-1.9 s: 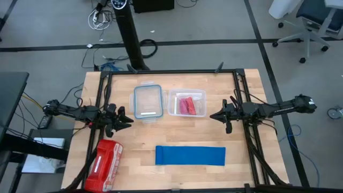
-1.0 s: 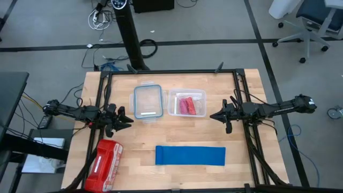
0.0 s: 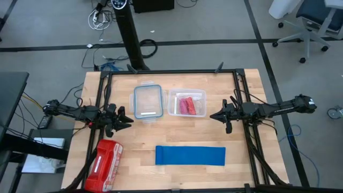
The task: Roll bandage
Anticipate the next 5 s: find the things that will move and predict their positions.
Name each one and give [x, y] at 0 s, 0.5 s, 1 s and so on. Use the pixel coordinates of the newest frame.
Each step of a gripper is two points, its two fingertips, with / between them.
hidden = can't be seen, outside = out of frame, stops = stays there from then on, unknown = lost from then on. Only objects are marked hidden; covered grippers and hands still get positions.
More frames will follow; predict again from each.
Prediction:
robot's left gripper: [134, 122]/[132, 126] [134, 120]/[132, 124] [134, 120]/[132, 124] [135, 113]/[134, 118] [152, 120]/[152, 127] [159, 138]/[159, 145] [159, 147]/[159, 153] [154, 150]/[153, 156] [156, 149]/[155, 155] [161, 150]/[160, 156] [169, 152]/[167, 158]
robot's right gripper: [210, 117]/[210, 116] [210, 117]/[210, 116] [210, 117]/[210, 116] [210, 110]/[210, 109] [211, 113]/[211, 113] [201, 130]/[201, 130] [202, 139]/[202, 139] [202, 148]/[202, 148] [208, 152]/[208, 152] stops

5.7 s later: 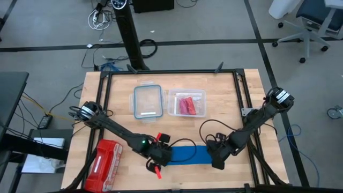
blue elastic bandage: [192, 155] [192, 155] [193, 155] [195, 155] [197, 154] [197, 154] [197, 154] [199, 154] stops
robot's left gripper: [167, 152]/[165, 158] [163, 152]/[161, 158] [168, 153]/[166, 159] [175, 149]/[173, 155] [169, 152]/[169, 158] [165, 154]/[165, 160] [168, 152]/[168, 158] [176, 154]/[175, 160] [185, 156]/[184, 163] [172, 149]/[171, 155] [179, 153]/[179, 159]
robot's right gripper: [213, 154]/[213, 154] [215, 154]/[215, 154] [214, 152]/[214, 152] [213, 151]/[213, 151] [213, 151]/[213, 150] [219, 153]/[219, 153] [222, 157]/[222, 156] [221, 157]/[221, 157] [220, 155]/[220, 155] [223, 155]/[223, 155] [224, 155]/[224, 155]

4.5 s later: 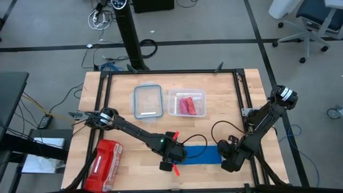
blue elastic bandage: [201, 155] [201, 155] [202, 155] [204, 155] [204, 155] [204, 155] [205, 155] [205, 156] [207, 157] stops
robot's left gripper: [172, 149]/[171, 155] [179, 153]/[179, 159] [185, 157]/[184, 163] [191, 156]/[190, 162] [185, 154]/[184, 160] [187, 155]/[186, 161] [187, 154]/[186, 160] [189, 156]/[188, 162] [197, 161]/[196, 167] [188, 160]/[186, 166] [192, 160]/[190, 166]
robot's right gripper: [223, 155]/[223, 155] [224, 155]/[224, 155] [223, 155]/[223, 155] [221, 154]/[221, 154] [218, 157]/[218, 157] [214, 154]/[214, 154] [212, 157]/[212, 157] [218, 161]/[218, 161] stops

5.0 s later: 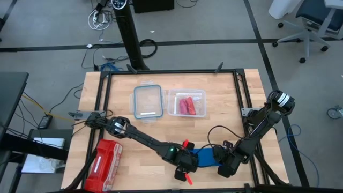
blue elastic bandage: [207, 158] [210, 158] [210, 158] [211, 158] [212, 158] [213, 158] [213, 158] [214, 158] stops
robot's left gripper: [192, 160]/[190, 166] [201, 163]/[200, 169] [195, 161]/[193, 167] [205, 159]/[204, 166] [200, 161]/[199, 167] [205, 162]/[204, 169] [208, 163]/[206, 169] [211, 163]/[210, 170] [212, 164]/[210, 170] [207, 161]/[206, 167] [217, 163]/[216, 169]
robot's right gripper: [219, 162]/[219, 161] [219, 161]/[219, 161] [219, 161]/[219, 161] [219, 161]/[219, 161] [219, 161]/[219, 161] [218, 161]/[218, 161] [219, 161]/[219, 161] [219, 162]/[219, 162] [217, 162]/[217, 162] [227, 160]/[227, 160] [225, 158]/[225, 158]

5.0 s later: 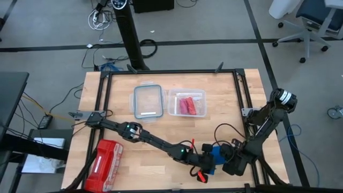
robot's left gripper: [217, 163]/[216, 169] [216, 166]/[215, 173] [201, 163]/[200, 169] [197, 162]/[196, 168] [196, 161]/[195, 168] [200, 161]/[198, 167] [198, 160]/[197, 166] [208, 164]/[207, 171] [229, 188]/outside [228, 178]/[226, 187] [212, 150]/[211, 157]
robot's right gripper: [225, 158]/[225, 158] [227, 160]/[227, 160] [211, 161]/[211, 161] [214, 163]/[214, 162] [233, 162]/[233, 162] [220, 164]/[220, 164] [225, 162]/[225, 162] [229, 160]/[229, 160] [224, 155]/[224, 155] [221, 143]/[221, 143] [221, 135]/[221, 135]

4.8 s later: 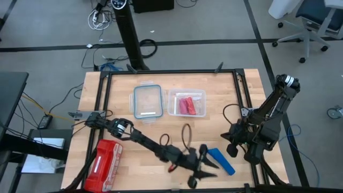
bag of pink and red bands: [188, 105] [188, 105] [188, 105] [188, 105] [188, 105] [188, 105] [189, 105] [190, 104] [191, 104] [193, 102] [193, 97]
robot's left gripper: [218, 166]/[216, 174] [205, 128]/[205, 134] [201, 111]/[202, 115] [195, 93]/[196, 98] [181, 91]/[182, 95] [180, 95]/[181, 99] [179, 96]/[180, 100] [178, 96]/[180, 100] [180, 95]/[181, 99] [182, 92]/[183, 96] [181, 92]/[181, 96]
robot's right gripper: [221, 135]/[221, 135] [219, 133]/[219, 133] [214, 118]/[214, 118] [211, 109]/[211, 109] [199, 96]/[200, 95] [195, 104]/[195, 100] [196, 105]/[196, 100] [197, 105]/[197, 103] [198, 98]/[198, 98] [198, 95]/[198, 95] [198, 92]/[198, 92]

